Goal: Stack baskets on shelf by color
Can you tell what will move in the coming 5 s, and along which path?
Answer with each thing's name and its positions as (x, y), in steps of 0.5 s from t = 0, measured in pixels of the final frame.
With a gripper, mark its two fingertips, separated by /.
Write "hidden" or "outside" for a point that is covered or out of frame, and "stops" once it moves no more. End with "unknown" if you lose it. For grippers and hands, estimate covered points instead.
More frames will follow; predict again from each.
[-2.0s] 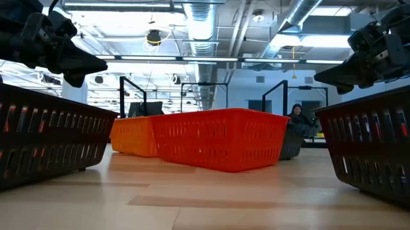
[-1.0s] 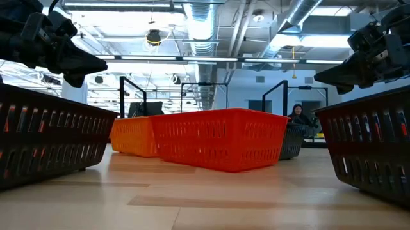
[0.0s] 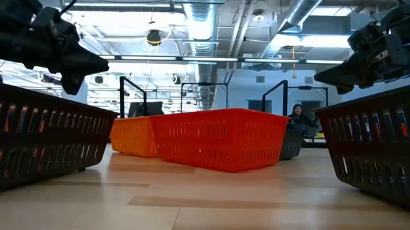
orange plastic basket: (147, 135) (147, 135) (147, 135) (147, 135) (147, 135) (147, 135) (147, 135) (147, 135) (147, 135) (145, 135) (163, 121)
red plastic basket: (219, 139) (219, 139) (219, 139) (219, 139) (219, 139) (219, 139) (219, 139) (219, 139) (219, 139) (219, 139) (231, 139)
robot's left gripper: (109, 70)/(108, 67) (110, 73)/(110, 70) (110, 73)/(111, 70) (110, 73)/(111, 70) (111, 74)/(111, 74) (103, 82)/(103, 82) (137, 96)/(137, 96) (171, 103)/(174, 102) (173, 112)/(163, 114) (170, 132)/(160, 136) (173, 98)/(173, 98)
robot's right gripper: (316, 81)/(314, 82) (316, 81)/(314, 82) (314, 69)/(313, 72) (313, 68)/(312, 71) (313, 53)/(312, 57) (310, 57)/(309, 61) (309, 57)/(308, 60) (313, 36)/(310, 45) (325, 6)/(318, 18) stops

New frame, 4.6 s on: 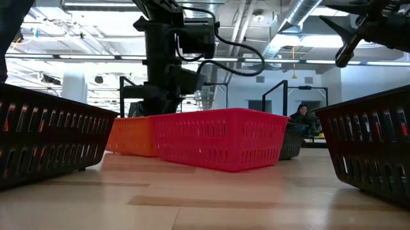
orange plastic basket: (144, 135) (171, 111) (199, 72) (172, 57) (165, 57) (181, 90) (207, 83) (202, 112) (195, 122) stops
red plastic basket: (219, 139) (231, 140) stops
dark grey plastic basket: (272, 141) (282, 141) (295, 141) stops
robot's left gripper: (166, 132)/(161, 134) (190, 73)/(190, 73) (180, 64)/(180, 64) (146, 40)/(146, 40) (148, 58)/(148, 58) (165, 93)/(165, 93) (193, 77)/(193, 77) (184, 111)/(184, 111) (179, 113)/(179, 113) (173, 114)/(173, 114) (172, 114)/(178, 112)
robot's right gripper: (326, 4)/(319, 17) (326, 5)/(319, 18) (326, 5)/(319, 17) (326, 4)/(319, 17) (319, 15)/(315, 26) (319, 15)/(315, 26) (320, 14)/(315, 25) (321, 13)/(316, 24) (322, 11)/(316, 22) (322, 10)/(317, 21) (324, 7)/(318, 18)

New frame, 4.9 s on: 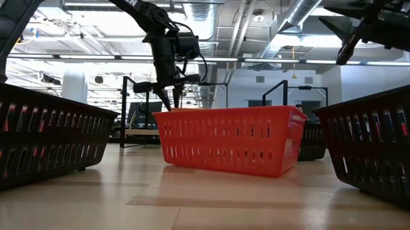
dark grey plastic basket: (295, 141) (295, 141) (295, 141) (295, 141) (295, 141) (293, 141) (275, 120) (237, 70) (226, 51) (242, 75) (216, 66)
robot's left gripper: (172, 114)/(176, 113) (193, 89)/(202, 85) (202, 25)/(210, 21) outside outside stops
robot's right gripper: (324, 7)/(318, 18) (324, 7)/(318, 18) (311, 3)/(311, 4) (340, 53)/(340, 54) (318, 89)/(320, 94) (301, 117)/(306, 125) (299, 139)/(302, 142) (257, 76)/(257, 76) (243, 57)/(243, 57) (259, 75)/(259, 75) (226, 51)/(226, 51)

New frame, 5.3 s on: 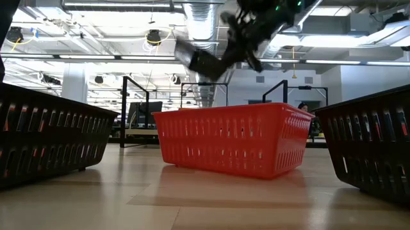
dark grey plastic basket: (200, 60) (197, 78) (212, 84) (229, 87) (226, 86) (237, 100) (249, 112) hidden hidden hidden hidden
wooden shelf with black metal frame: (205, 118) (205, 118) (205, 118) (220, 118) (224, 118) (224, 118) (226, 118) (228, 118) (222, 116) (216, 116) (214, 117)
robot's right gripper: (215, 68)/(215, 69) (213, 83)/(213, 83) (224, 88)/(224, 88) (246, 91)/(246, 91) (240, 97)/(241, 97) (256, 105)/(256, 105) (268, 113)/(268, 113) (270, 114)/(272, 115) (263, 108)/(267, 110) (254, 99)/(258, 102) (250, 111)/(254, 113)

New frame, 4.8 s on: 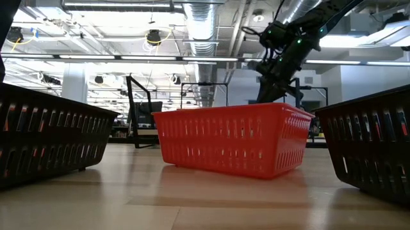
robot's right gripper: (253, 106)/(257, 108) (242, 107)/(246, 110) (228, 88)/(230, 92) (213, 50)/(213, 51) (236, 72)/(236, 72) (232, 110)/(232, 110) (245, 118)/(245, 118) (251, 119)/(251, 119) (245, 117)/(245, 117) (251, 118)/(251, 118) (252, 117)/(252, 117)

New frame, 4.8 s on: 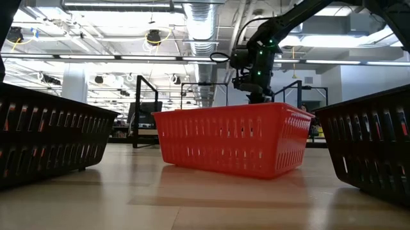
robot's left gripper: outside outside outside outside (187, 4)/outside (188, 2)/outside (188, 2)/outside (188, 2)/outside outside outside outside
robot's right gripper: (253, 118)/(253, 118) (241, 115)/(241, 115) (222, 96)/(222, 96) (231, 98)/(231, 98) (247, 104)/(247, 104) (249, 130)/(249, 130) (252, 130)/(252, 130) (253, 124)/(253, 124) (231, 100)/(231, 100) (211, 89)/(211, 89) (203, 101)/(203, 101)

